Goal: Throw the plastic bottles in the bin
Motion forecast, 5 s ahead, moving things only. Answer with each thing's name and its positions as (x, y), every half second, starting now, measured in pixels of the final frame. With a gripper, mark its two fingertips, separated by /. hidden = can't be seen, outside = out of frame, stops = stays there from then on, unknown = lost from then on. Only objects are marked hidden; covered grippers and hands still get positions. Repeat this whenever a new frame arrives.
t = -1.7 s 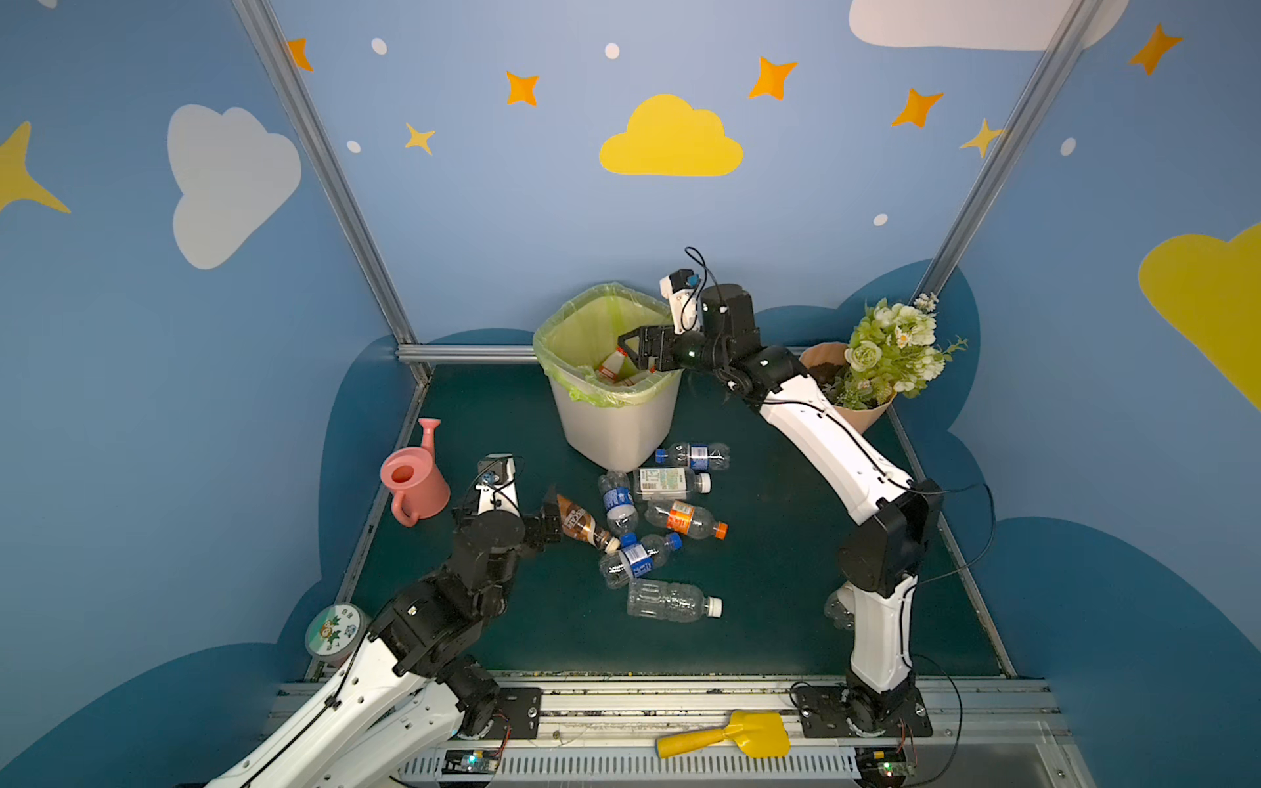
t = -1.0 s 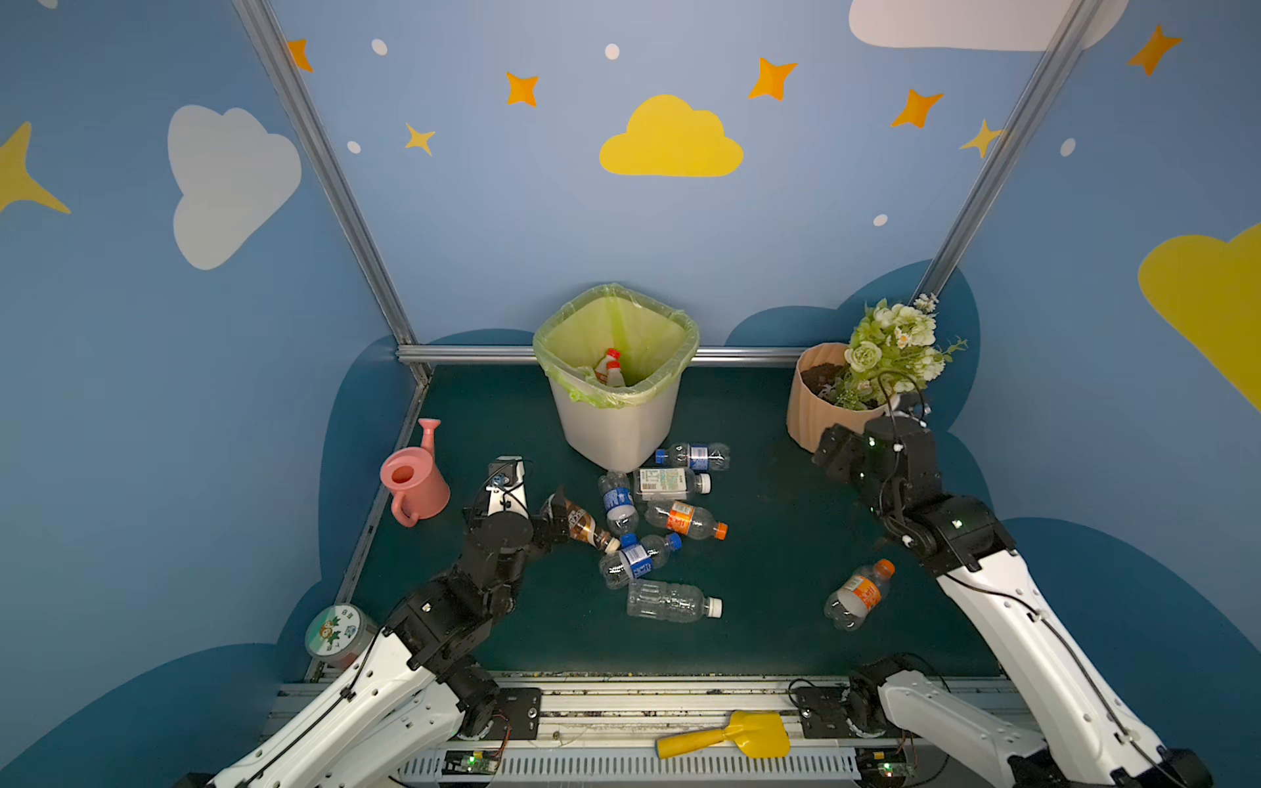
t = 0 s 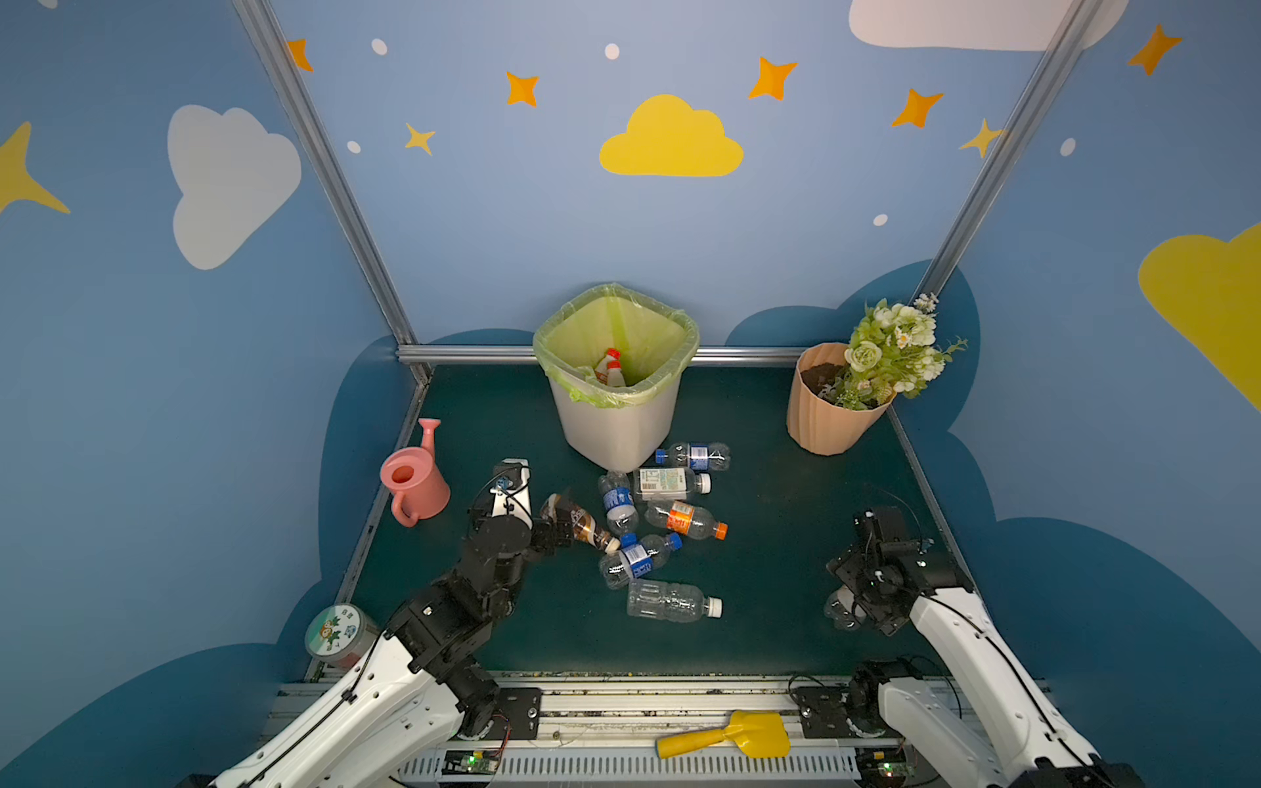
orange-label bottle: (857, 595) (847, 585) (837, 575) (847, 471) (803, 353) (691, 330) (633, 368) (618, 368) (603, 368) stops
left gripper: (473, 510)/(564, 502) (469, 512)/(561, 503) (465, 514)/(558, 504) (466, 514)/(559, 504) (471, 514)/(562, 505) (486, 512)/(560, 505) (511, 509)/(561, 510) (534, 506)/(572, 521) (558, 502)/(583, 532) (568, 511)/(571, 538) (561, 506)/(549, 533)
right gripper: (829, 565)/(875, 619) (826, 564)/(863, 609) (822, 563)/(851, 599) (827, 476)/(849, 502) (772, 377)/(801, 390) (683, 332)/(704, 352) (682, 357)/(688, 384) (737, 392)/(735, 423) (792, 427)/(782, 461) (799, 432)/(790, 465) (806, 436)/(800, 468)

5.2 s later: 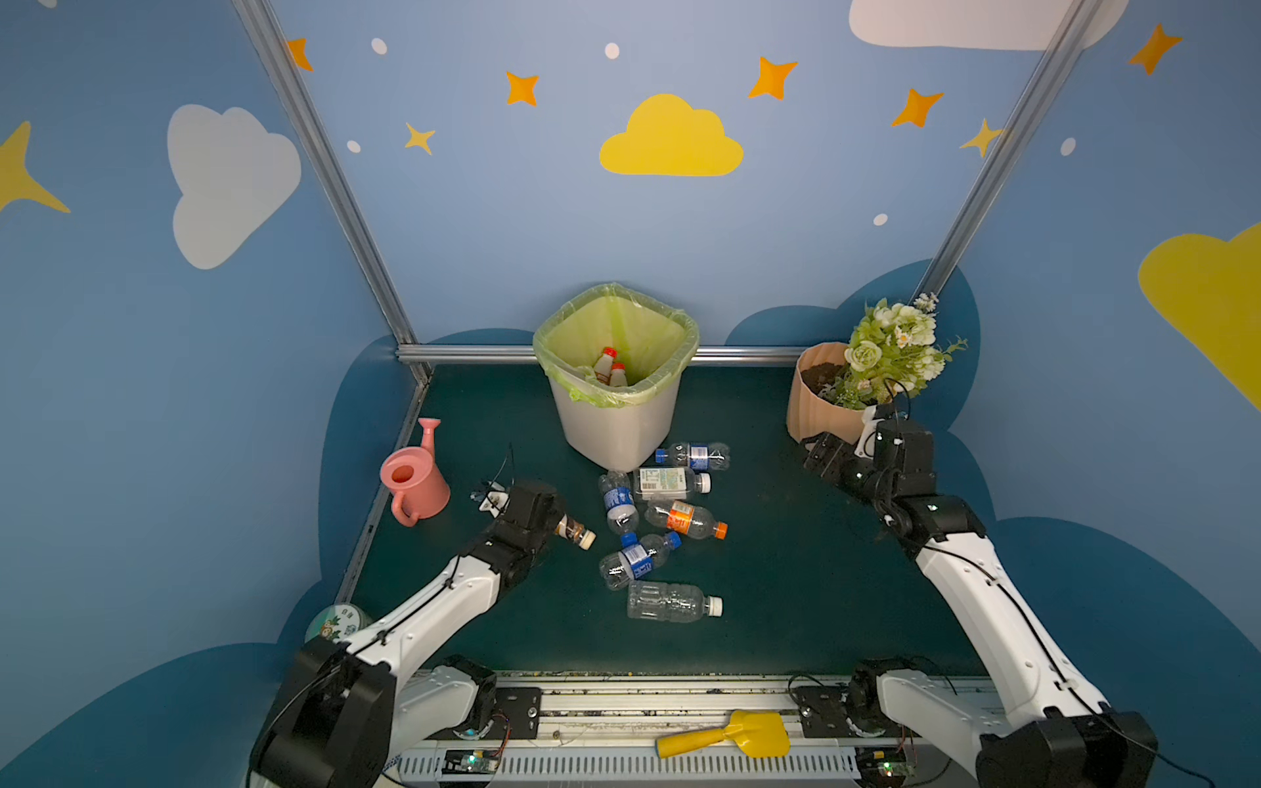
brown coffee bottle: (556, 520) (493, 413) (578, 321) (623, 369) stops
left gripper: (554, 502)/(540, 530) (475, 423)/(509, 403) (555, 319)/(590, 297) (567, 350)/(605, 318) (517, 424)/(557, 400) (480, 483)/(521, 467) (481, 491)/(523, 476) (487, 493)/(530, 479) stops
right gripper: (808, 437)/(804, 469) (810, 438)/(804, 469) (813, 442)/(809, 472) (807, 445)/(802, 475) (761, 446)/(756, 475) (720, 453)/(716, 482) (706, 462)/(702, 492) (703, 466)/(701, 497) (687, 485)/(690, 513) (676, 500)/(682, 527) (687, 507)/(675, 531)

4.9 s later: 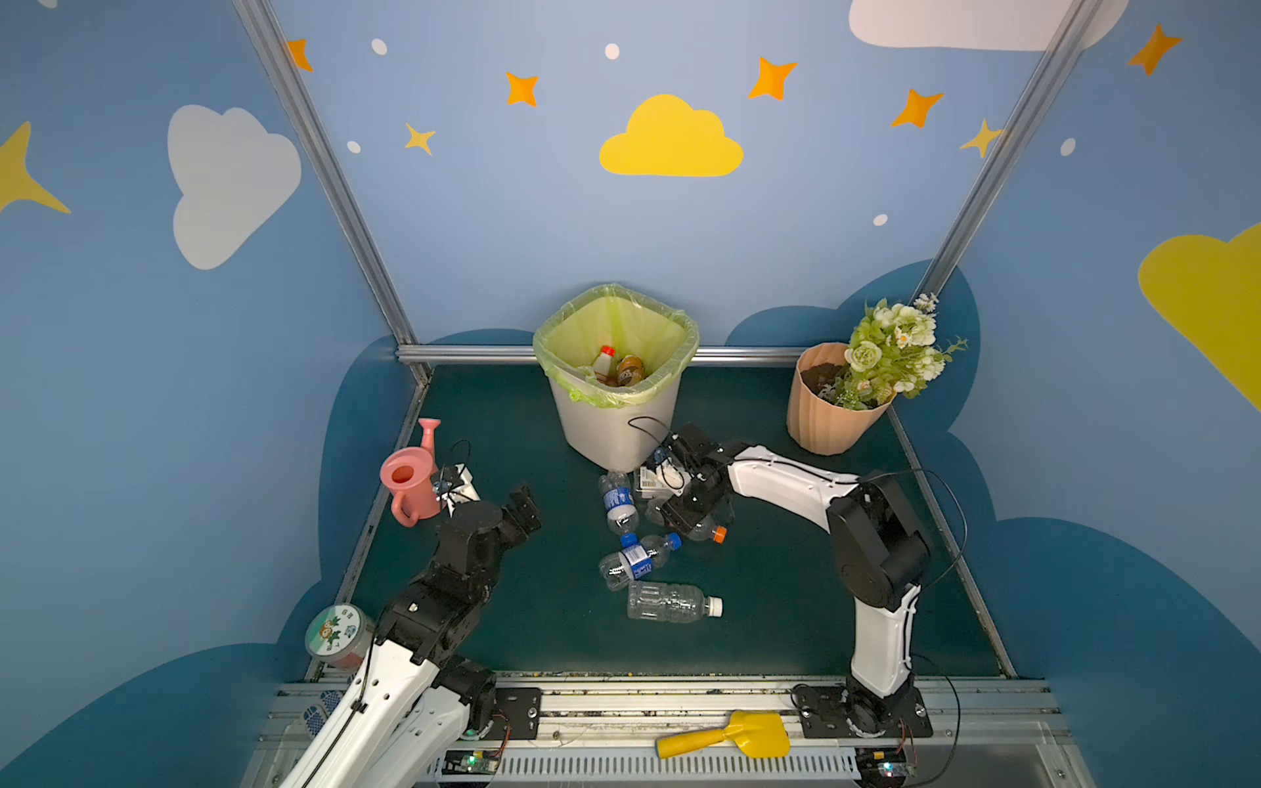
orange-label bottle: (684, 520) (688, 524) (713, 457) (732, 311) (607, 361) stops
right gripper: (686, 506)/(674, 530) (692, 512)/(678, 534) (719, 451)/(707, 470) (724, 306)/(734, 339) (625, 315)/(648, 345) (720, 307)/(744, 355) (740, 420)/(741, 450) (720, 448)/(720, 475) (705, 452)/(708, 479) (697, 453)/(703, 481) (692, 456)/(701, 483)

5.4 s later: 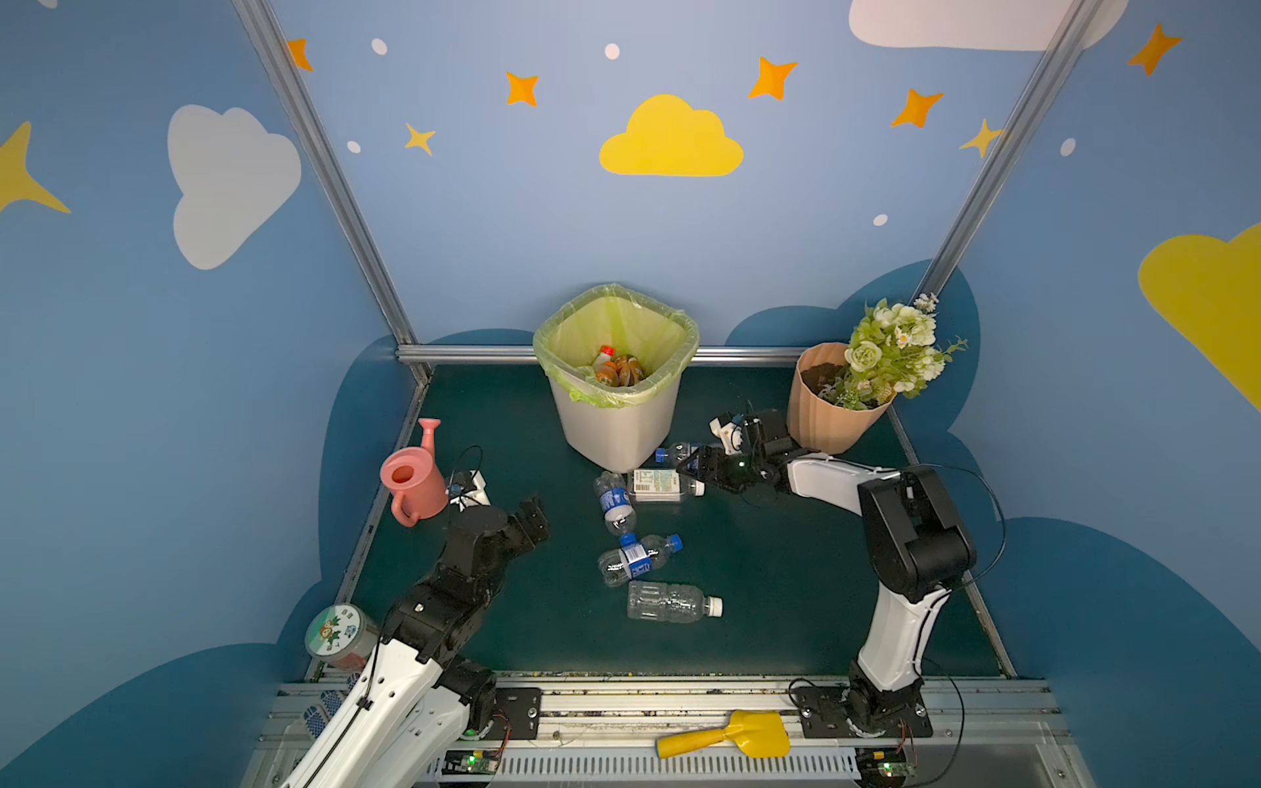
square white-label bottle: (664, 485) (656, 489) (656, 489) (652, 491) (646, 500) (646, 501) (653, 490) (682, 468) (715, 411) (709, 316) (672, 300)
left gripper: (489, 508)/(538, 498) (485, 512)/(532, 502) (486, 514)/(533, 504) (487, 514)/(534, 504) (490, 516)/(537, 507) (491, 516)/(538, 508) (491, 516)/(538, 508) (492, 515)/(539, 507) (501, 514)/(547, 504) (517, 513)/(561, 502) (522, 513)/(566, 501)
right gripper: (680, 461)/(692, 485) (682, 477)/(692, 500) (672, 482)/(682, 507) (665, 487)/(672, 514) (664, 494)/(668, 523) (658, 494)/(654, 520) (666, 488)/(656, 512) (697, 478)/(683, 497) (723, 430)/(712, 452) (697, 336)/(704, 375) (670, 291)/(691, 337)

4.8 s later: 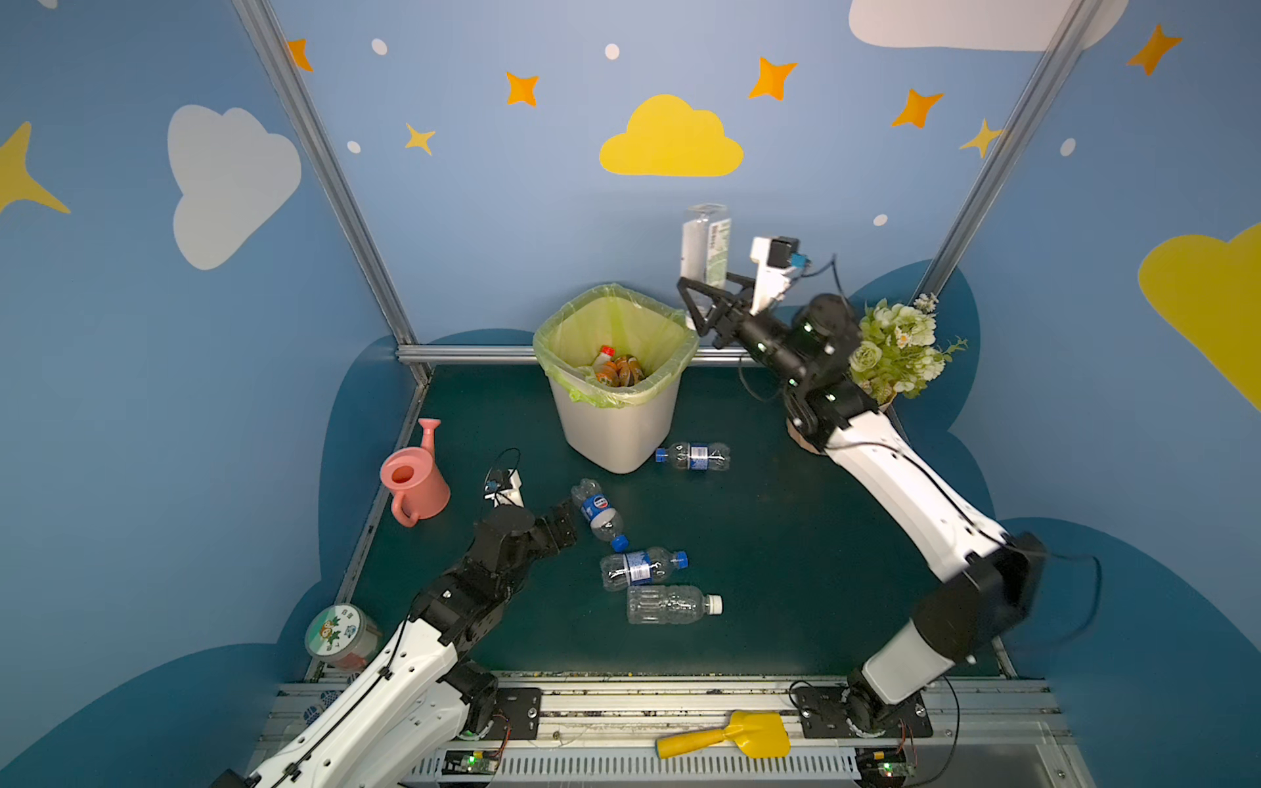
square white-label bottle: (705, 258) (623, 362) stops
blue-label bottle: (599, 512) (599, 512) (599, 512) (599, 512) (599, 513) (599, 514) (599, 515) (596, 518) (588, 508) (581, 497) (596, 448)
left gripper: (526, 512)/(569, 500) (516, 514)/(560, 502) (547, 508)/(584, 510) (574, 501)/(605, 516) (582, 490)/(603, 517) (587, 486)/(592, 521) (597, 488)/(580, 526) (601, 502)/(577, 524) (594, 494)/(570, 515) (587, 484)/(563, 504) (599, 425)/(593, 434)
right gripper: (682, 280)/(699, 329) (652, 309)/(678, 349) (721, 382)/(727, 419) (779, 446)/(770, 482) (773, 453)/(765, 487) stops

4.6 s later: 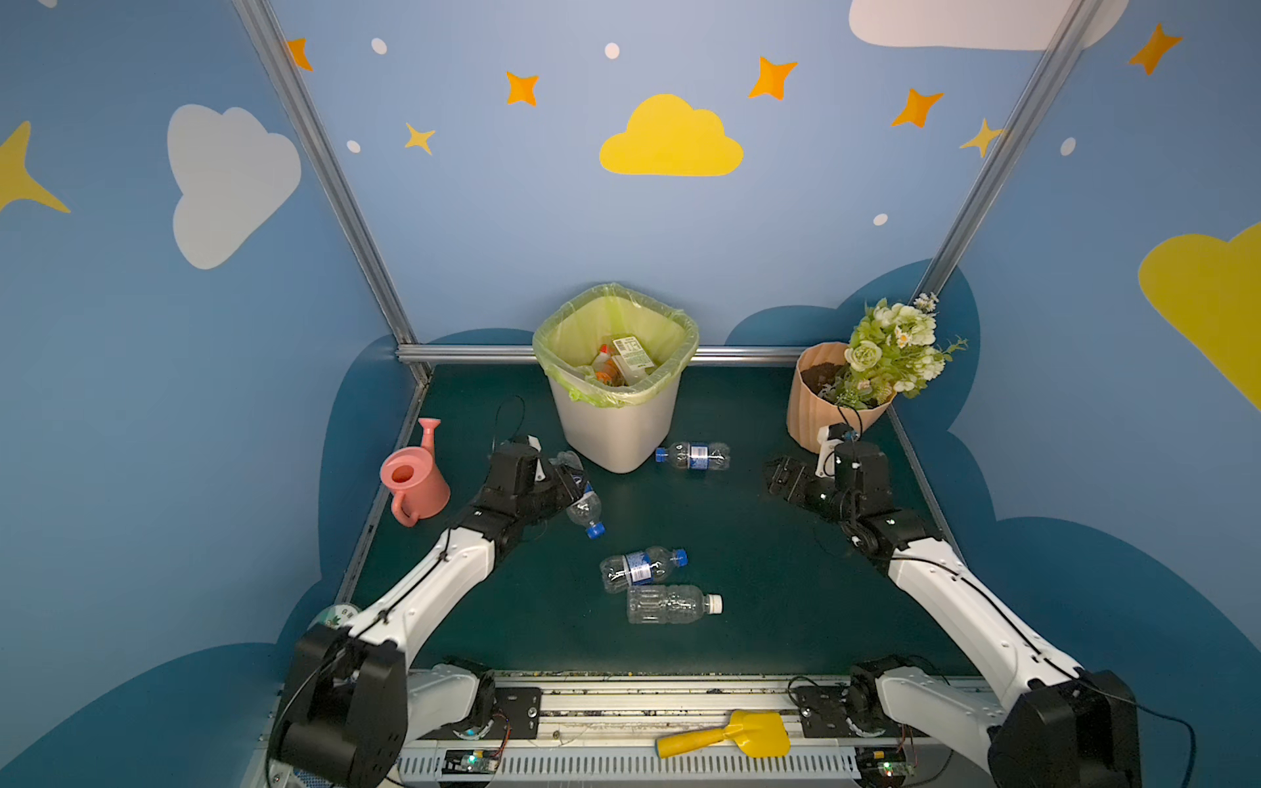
blue-label bottle: (579, 494) (600, 436) (620, 378) (632, 368) stops
clear white-capped bottle: (672, 605) (672, 605) (672, 605) (672, 605) (672, 605) (672, 605) (672, 605) (673, 607) (675, 611) (676, 586) (651, 477)
left gripper: (585, 483)/(562, 502) (602, 411)/(600, 417) (618, 339)/(639, 332) (580, 379)/(609, 364) (565, 482)/(603, 457) (627, 588)/(662, 570) (651, 642)/(683, 630) (661, 624)/(680, 640) (668, 594)/(672, 641) (661, 575)/(676, 611) (625, 480)/(661, 496)

